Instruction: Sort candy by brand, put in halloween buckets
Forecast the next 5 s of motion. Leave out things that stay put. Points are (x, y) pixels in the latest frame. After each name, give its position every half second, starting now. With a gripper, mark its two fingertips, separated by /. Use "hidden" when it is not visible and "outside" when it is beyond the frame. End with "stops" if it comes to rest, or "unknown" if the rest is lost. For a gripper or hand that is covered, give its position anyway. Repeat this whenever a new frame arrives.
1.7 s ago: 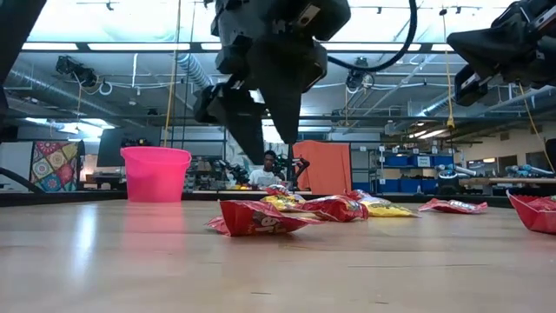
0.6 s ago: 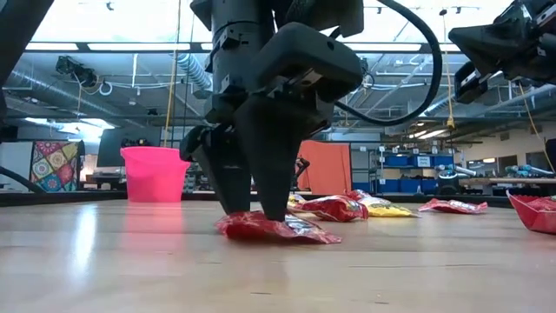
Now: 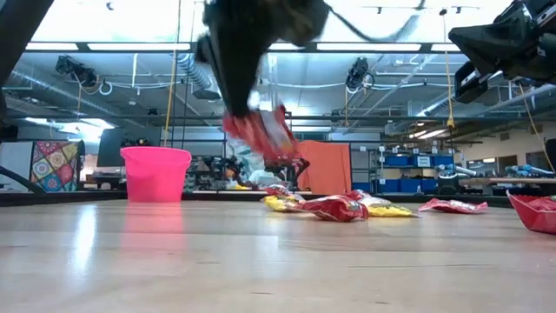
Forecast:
robot's left gripper: (237, 118)/(237, 118) (238, 30)/(238, 30) outside outside outside outside outside (137, 17)/(151, 7) (148, 28)/(161, 22) stops
robot's right gripper: (451, 35)/(449, 38) (443, 26)/(441, 29) (415, 25)/(415, 27) (408, 37)/(407, 39) (407, 33)/(406, 35) (407, 33)/(407, 35) (389, 38)/(388, 42) (312, 72)/(314, 82) (282, 143)/(288, 150) (278, 176)/(286, 181) (278, 180)/(287, 184)

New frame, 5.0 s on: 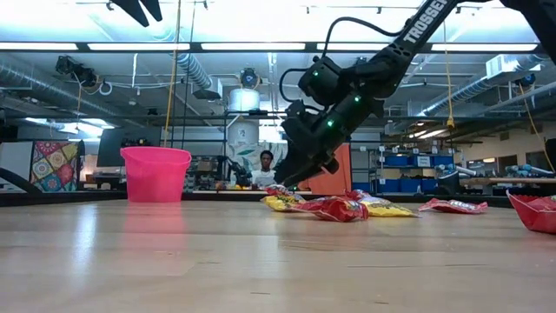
robot's left gripper: (149, 28)/(161, 23) (150, 28)/(161, 23) (149, 28)/(161, 23) (149, 28)/(161, 23) (149, 28)/(160, 24) (149, 28)/(160, 23) (135, 17)/(144, 7) outside outside outside outside
robot's right gripper: (278, 180)/(287, 184) (276, 189)/(285, 193) (278, 197)/(282, 199) (265, 152)/(266, 152) (213, 7)/(213, 7) outside outside outside outside outside outside

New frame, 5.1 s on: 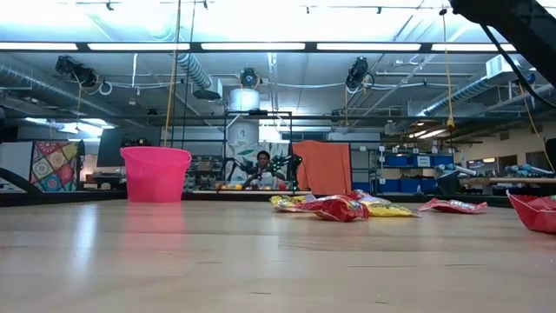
robot's left gripper: outside outside outside outside outside outside outside outside (151, 16)/(158, 6) (223, 64)/(231, 59) (245, 84)/(254, 79)
robot's right gripper: outside outside outside outside outside outside outside outside outside/(365, 1) (367, 26)/(372, 37) (354, 128)/(360, 135)

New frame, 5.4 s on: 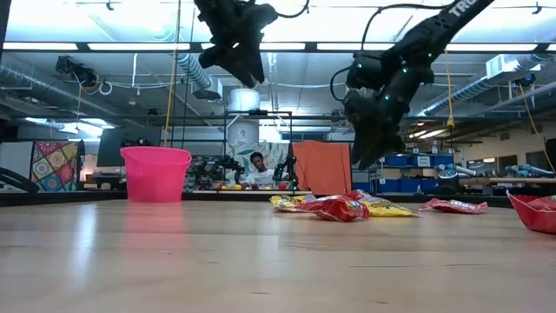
red candy packet: (359, 197) (361, 198) (361, 197) (349, 141) (344, 52) (341, 6) (323, 1) hidden hidden hidden hidden
robot's left gripper: (252, 87)/(262, 82) (254, 88)/(263, 82) (254, 87)/(264, 82) (264, 79)/(273, 71) (301, 5)/outside (310, 2)/outside outside outside outside outside outside
robot's right gripper: (352, 163)/(361, 170) (358, 186)/(368, 192) (355, 200)/(362, 205) (337, 159)/(337, 160) (348, 21)/(348, 23) (337, 4)/(337, 5) outside outside outside outside outside

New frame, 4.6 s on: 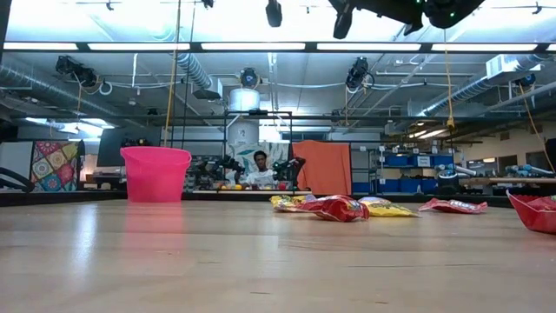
red candy packet: hidden hidden (231, 9) (126, 10) (22, 11) hidden hidden hidden hidden hidden hidden
robot's left gripper: outside outside (236, 5)/(236, 4) (113, 12)/(114, 11) outside outside outside (74, 19)/(92, 8) (177, 57)/(189, 49) (244, 140)/(252, 137) (275, 174)/(281, 171)
robot's right gripper: outside outside (343, 5)/(339, 21) (339, 7)/(335, 23) (337, 3)/(333, 20) (337, 3)/(333, 19) (337, 3)/(333, 19) (358, 44)/(359, 57) (381, 62)/(383, 74) (389, 65)/(391, 77) (388, 62)/(390, 75)

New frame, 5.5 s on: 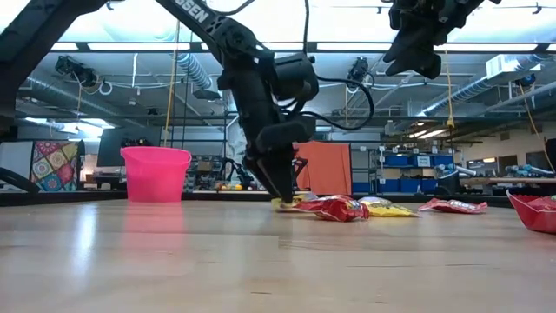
yellow candy packet: (293, 203) (280, 177) (268, 151) (237, 137) (177, 139) hidden hidden hidden hidden hidden hidden
robot's left gripper: (283, 202)/(289, 201) (291, 208)/(293, 207) (283, 150)/(283, 150) (225, 128)/(225, 128) (165, 132)/(165, 132) (151, 148)/(153, 148) (162, 143)/(170, 143) (212, 130)/(219, 127) (263, 98)/(271, 89) (268, 91)/(277, 81) (269, 91)/(278, 81)
robot's right gripper: (385, 60)/(387, 73) (382, 58)/(384, 71) (381, 56)/(383, 69) (380, 52)/(381, 65) (370, 42)/(371, 57) (369, 41)/(371, 56) (369, 41)/(371, 56) (377, 62)/(380, 75) (387, 148)/(394, 158) (375, 194)/(381, 202) (370, 215)/(373, 217)

